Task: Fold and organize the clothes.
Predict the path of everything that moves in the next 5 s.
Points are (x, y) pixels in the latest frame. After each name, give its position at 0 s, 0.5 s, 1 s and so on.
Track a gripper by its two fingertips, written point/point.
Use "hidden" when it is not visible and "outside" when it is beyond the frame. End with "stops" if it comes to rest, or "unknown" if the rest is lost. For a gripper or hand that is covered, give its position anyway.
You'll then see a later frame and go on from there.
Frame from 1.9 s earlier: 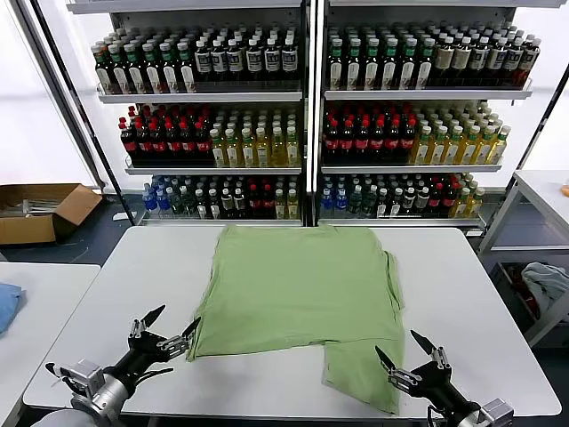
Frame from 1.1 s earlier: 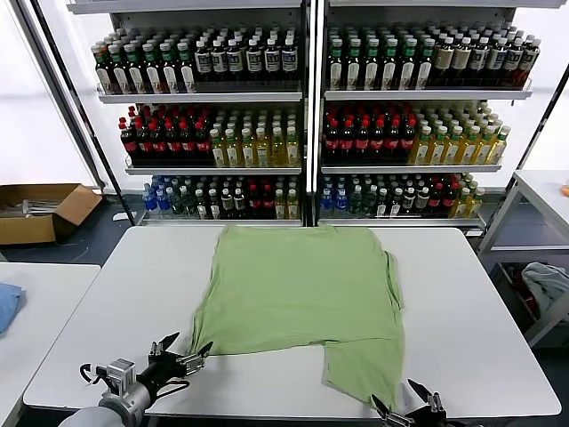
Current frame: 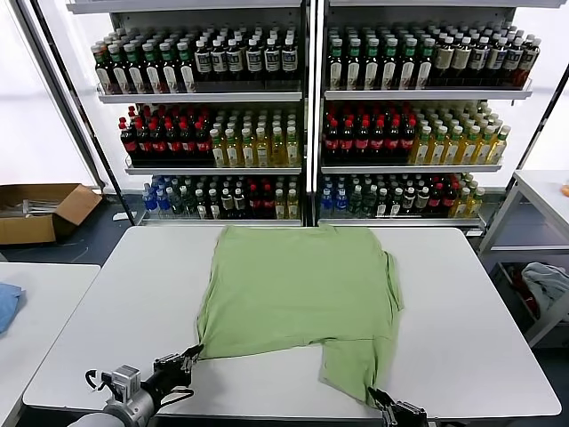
green polo shirt: (303, 299) (300, 302) (298, 305) (299, 301) (299, 290) (299, 283) (299, 281) (299, 281) (298, 289) (298, 299) (294, 315)
robot's left gripper: (199, 345)/(201, 346) (198, 341)/(200, 342) (192, 345)/(194, 346) (189, 330)/(191, 330) (193, 297)/(195, 298) (201, 287)/(203, 287) (180, 295)/(200, 295) (185, 308)/(213, 309) (198, 309)/(208, 309) (199, 319)/(201, 320) (184, 357)/(186, 357)
robot's right gripper: (373, 386)/(371, 387) (371, 382)/(369, 383) (376, 385)/(374, 387) (376, 346)/(374, 347) (382, 292)/(380, 293) (373, 270)/(367, 272) (397, 282)/(372, 288) (406, 310)/(377, 317) (393, 323)/(384, 325) (393, 333)/(390, 334) (397, 364)/(394, 365)

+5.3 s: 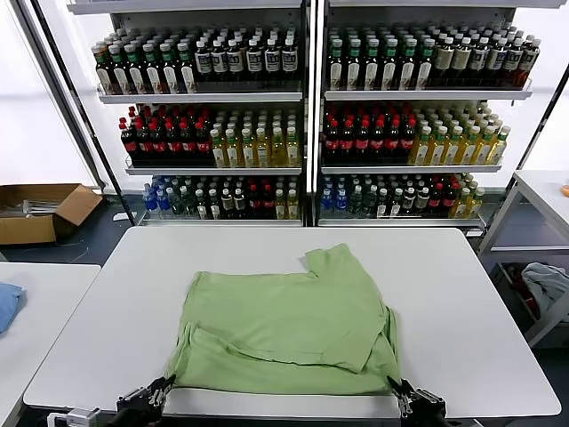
green polo shirt: (289, 331) (289, 331) (289, 331) (289, 331) (289, 331) (289, 331) (289, 331) (289, 330) (288, 329) (289, 341) (289, 354)
robot's left gripper: (171, 375)/(174, 375) (148, 355)/(173, 359) (163, 310)/(194, 318) (180, 280)/(207, 286) (185, 268)/(212, 272) (193, 275)/(212, 278) (201, 280)/(204, 280) (200, 268)/(201, 268) (193, 263)/(195, 263) (186, 286)/(188, 287) (184, 336)/(186, 336)
robot's right gripper: (398, 376)/(393, 377) (412, 330)/(387, 338) (384, 266)/(357, 276) (366, 245)/(342, 255) (359, 250)/(336, 259) (348, 256)/(334, 262) (338, 260)/(336, 260) (339, 250)/(337, 250) (347, 248)/(345, 248) (368, 278)/(367, 278) (384, 322)/(380, 324)

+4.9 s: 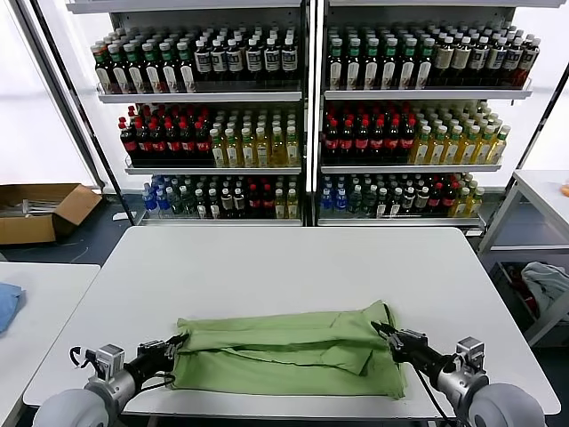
green polo shirt: (290, 354) (288, 354) (288, 354) (289, 354) (252, 350) (191, 342) (157, 333) (188, 339) (193, 342) stops
robot's left gripper: (186, 331)/(188, 331) (156, 331)/(172, 336) (152, 339)/(187, 341) (168, 353)/(191, 352) (178, 351)/(181, 351) (91, 316)/(94, 316) (67, 282)/(69, 282) (169, 299)/(171, 299) (224, 321)/(230, 322) (224, 314)/(250, 319) (134, 304)/(169, 304)
robot's right gripper: (378, 321)/(376, 322) (428, 299)/(409, 303) (453, 293)/(420, 297) (456, 291)/(424, 295) (452, 289)/(420, 292) (447, 283)/(415, 287) (449, 284)/(416, 288) (450, 290)/(418, 293) (446, 291)/(414, 294) (445, 291)/(413, 296) (441, 293)/(409, 297)

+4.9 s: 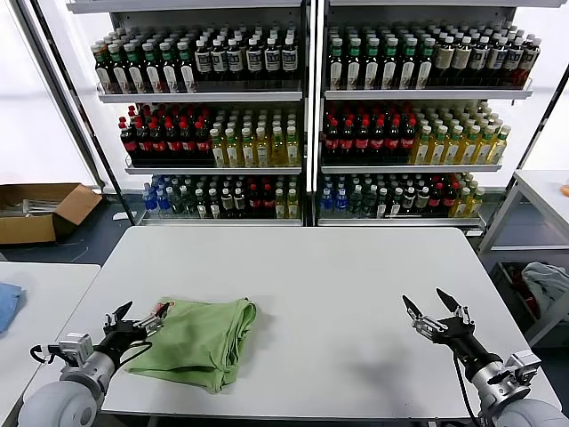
green polo shirt: (193, 342) (193, 342) (201, 342) (132, 328) (63, 313) (69, 311) (154, 320) (195, 322) (225, 321) (234, 321) (237, 321)
robot's left gripper: (145, 303)/(180, 305) (129, 314)/(163, 312) (153, 325)/(174, 323) (155, 322)/(158, 322) (53, 299)/(57, 299) (18, 273)/(22, 272) (171, 306)/(173, 305) (251, 290)/(255, 289) (235, 271)/(253, 262) (155, 269)/(186, 259) (128, 272)/(161, 261)
robot's right gripper: (441, 293)/(409, 297) (443, 292)/(410, 297) (440, 292)/(408, 297) (443, 291)/(410, 296) (444, 288)/(411, 293) (448, 289)/(415, 293) (446, 290)/(413, 294) (440, 295)/(407, 300) (390, 301)/(359, 308) (306, 310)/(279, 323) (276, 313)/(265, 320)

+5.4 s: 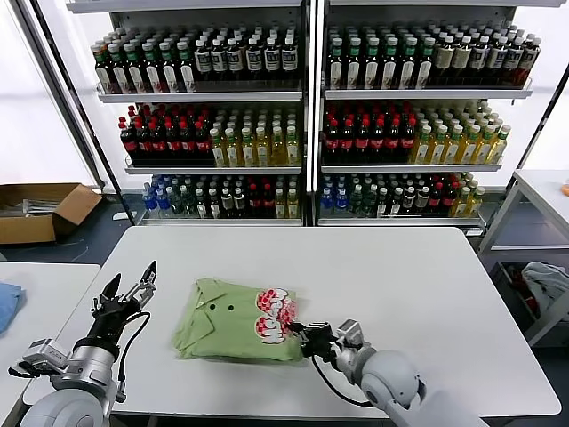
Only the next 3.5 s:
green polo shirt: (240, 321) (274, 326) (288, 328) stops
robot's left gripper: (122, 275)/(155, 263) (124, 279)/(156, 266) (129, 278)/(161, 266) (126, 283)/(159, 271) (127, 283)/(160, 272) (130, 283)/(164, 275) (132, 284)/(166, 280) (130, 289)/(164, 286)
robot's right gripper: (283, 321)/(281, 323) (332, 323)/(330, 325) (346, 309)/(333, 317) (303, 299)/(275, 316) (298, 289)/(269, 306) (362, 264)/(330, 275) (419, 279)/(384, 286) (439, 287)/(403, 292)

